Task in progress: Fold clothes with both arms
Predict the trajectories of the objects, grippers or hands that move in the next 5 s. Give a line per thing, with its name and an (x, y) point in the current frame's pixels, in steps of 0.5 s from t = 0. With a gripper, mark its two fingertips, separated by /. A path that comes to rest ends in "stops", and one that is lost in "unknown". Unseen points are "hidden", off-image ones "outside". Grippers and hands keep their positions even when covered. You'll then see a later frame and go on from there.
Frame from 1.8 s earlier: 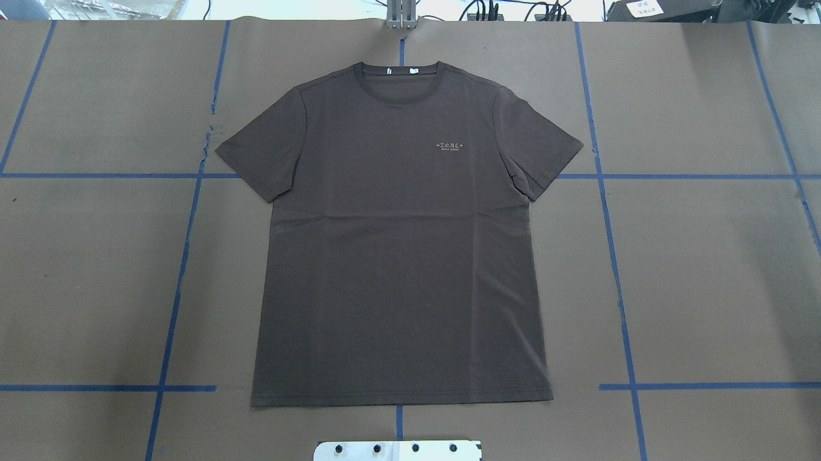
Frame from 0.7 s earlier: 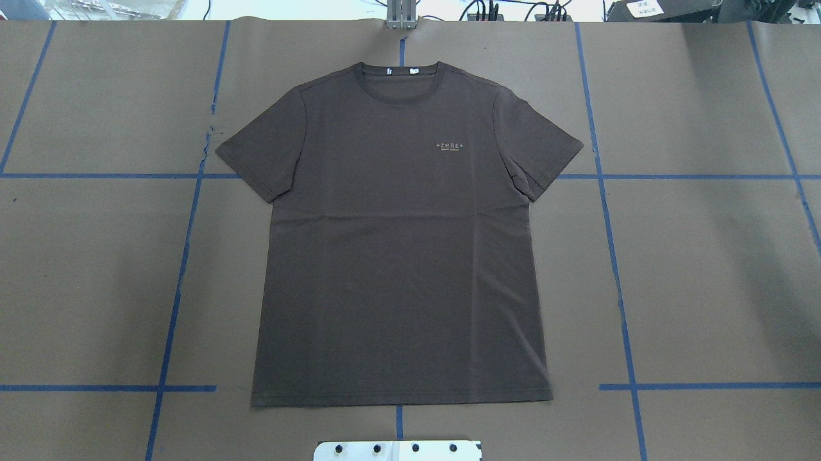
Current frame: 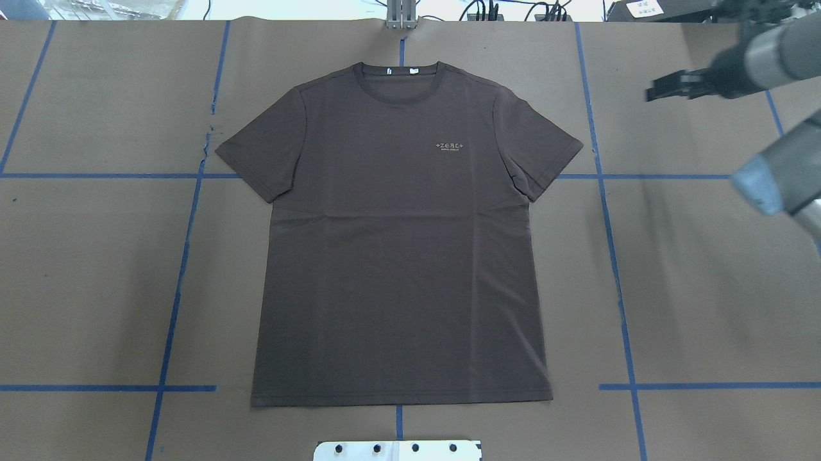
robot's right gripper: (622, 99)/(662, 98) (569, 121)/(599, 123) (563, 133)/(591, 133) (560, 138)/(588, 139) (560, 141)/(587, 141) (560, 142)/(585, 143) (564, 141)/(572, 141) (548, 126)/(549, 126) (497, 122)/(498, 122) (472, 129)/(473, 129) (453, 122)/(483, 123)

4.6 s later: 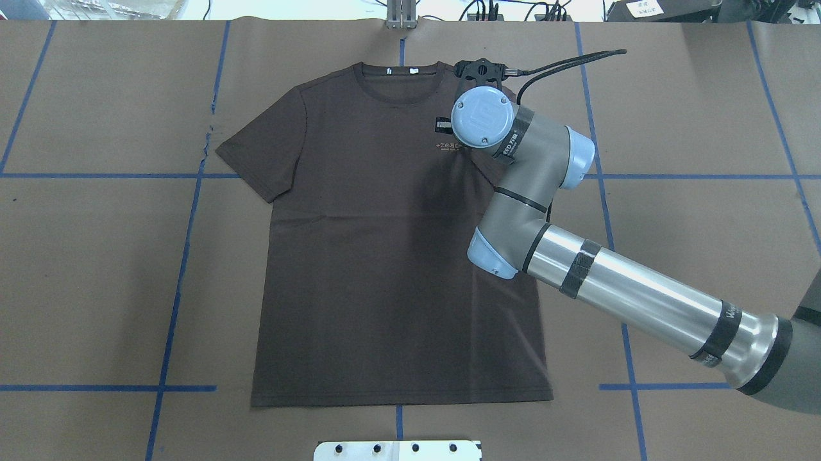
robot's left gripper: outside outside outside/(23, 96) (122, 105)/(147, 105) (203, 133)/(223, 131) (215, 138)/(234, 136) (215, 141)/(235, 139) (214, 141)/(234, 140) (215, 142)/(234, 141) (217, 146)/(236, 145) (231, 144)/(232, 144)
robot's right gripper: (467, 131)/(473, 131) (453, 113)/(495, 114) (525, 86)/(574, 83) (628, 86)/(676, 76) (657, 90)/(705, 78) stops

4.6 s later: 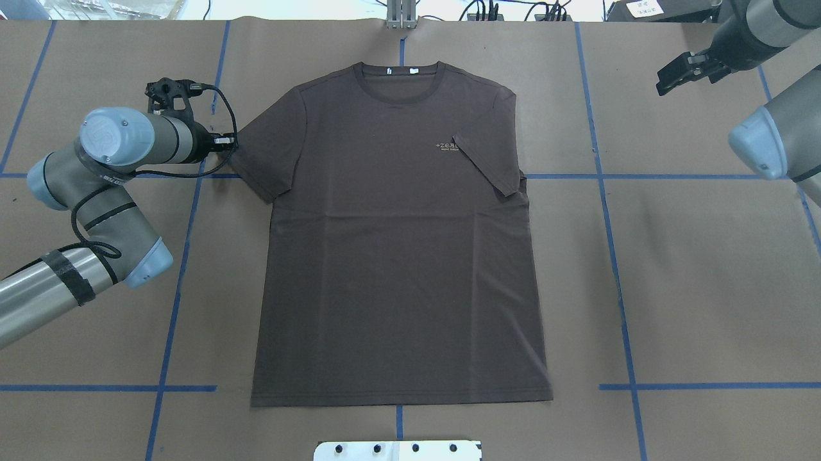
robot's left gripper: (218, 146)/(235, 145) (234, 143)/(234, 142) (269, 141)/(270, 141) (313, 146)/(314, 145) (321, 144)/(322, 144) (322, 143)/(323, 143) (306, 141)/(338, 141) (276, 162)/(322, 163) (266, 238)/(312, 240) (247, 340)/(291, 337) (254, 405)/(280, 400)
robot's right gripper: (660, 91)/(708, 79) (660, 91)/(708, 80) (660, 91)/(707, 80) (659, 91)/(707, 80) (659, 92)/(707, 81) (658, 92)/(706, 81) (649, 93)/(698, 85) (589, 147)/(639, 147) (532, 259)/(584, 266) (517, 331)/(571, 339) (516, 338)/(570, 346)

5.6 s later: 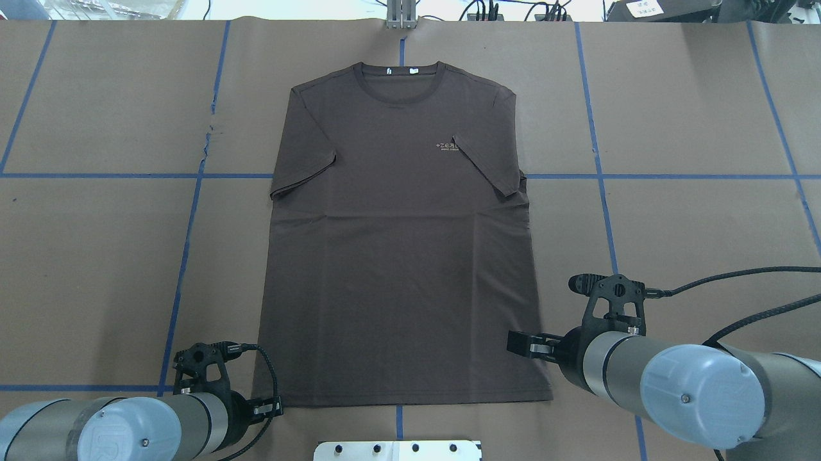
robot's left gripper: (253, 410)/(278, 405) (251, 410)/(277, 405) (250, 411)/(277, 406) (253, 410)/(276, 406) (256, 406)/(276, 402) (264, 401)/(267, 401) (267, 395)/(269, 395) (273, 389)/(275, 389) (279, 387)/(280, 387) stops
robot's right gripper: (517, 338)/(570, 346) (516, 338)/(570, 346) (517, 338)/(570, 345) (517, 337)/(570, 345) (517, 337)/(570, 345) (517, 338)/(571, 345) (520, 342)/(566, 352) (528, 368)/(560, 379) (530, 385)/(560, 395) stops

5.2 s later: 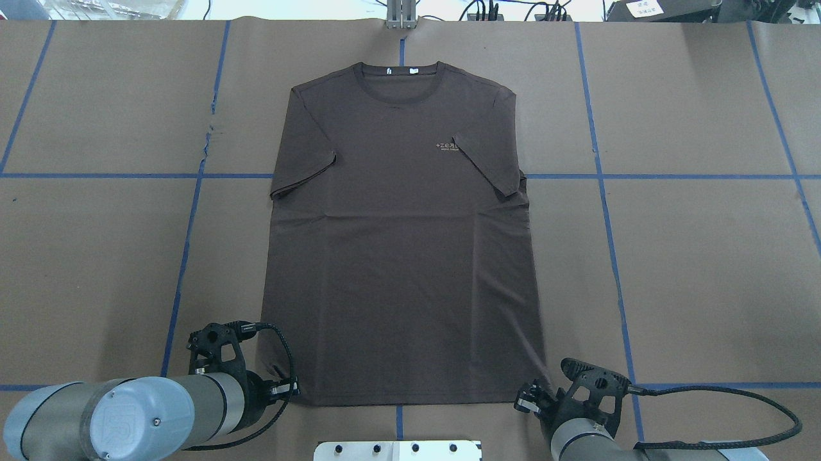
dark brown T-shirt: (402, 241) (402, 251) (402, 260) (403, 270) (397, 252) (392, 235) (392, 227) (391, 220) (390, 215) stops
robot's left gripper: (284, 388)/(286, 388) (285, 388)/(287, 388) (288, 388)/(289, 388) (263, 412)/(264, 412) (235, 381)/(237, 381) (229, 267)/(231, 267) (230, 188)/(232, 188) (255, 151)/(256, 150) (266, 142)/(267, 142) (264, 144)/(266, 144) (258, 144)/(273, 144)
robot's right gripper: (534, 385)/(558, 393) (540, 387)/(543, 388) (540, 379)/(541, 380) (565, 376)/(567, 377) (585, 367)/(587, 368) (573, 276)/(575, 277) (546, 178)/(547, 178) (512, 130)/(514, 131) (499, 124)/(500, 125) (505, 129)/(506, 129) (507, 135)/(516, 138)

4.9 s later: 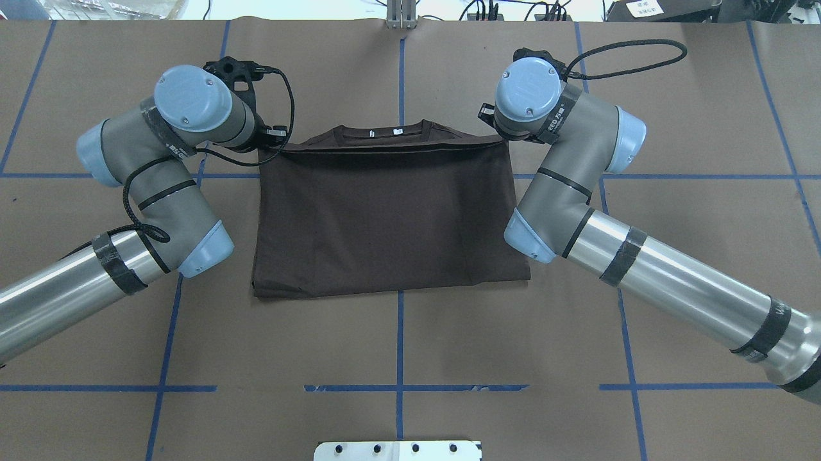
dark brown T-shirt: (390, 213) (390, 213) (390, 213) (390, 213) (390, 213) (390, 213) (390, 213) (386, 210) (365, 199) (344, 177) (326, 154)
robot's left gripper: (261, 144)/(269, 144) (237, 147)/(282, 151) (238, 212)/(282, 214) (249, 256)/(267, 256) (254, 275)/(272, 274) (254, 279)/(273, 278) (257, 281)/(272, 281) (263, 281)/(264, 281) (230, 231)/(231, 231) (210, 120)/(211, 120) (217, 72)/(220, 73)
robot's right gripper: (509, 134)/(513, 136) (492, 130)/(525, 136) (491, 134)/(536, 142) stops

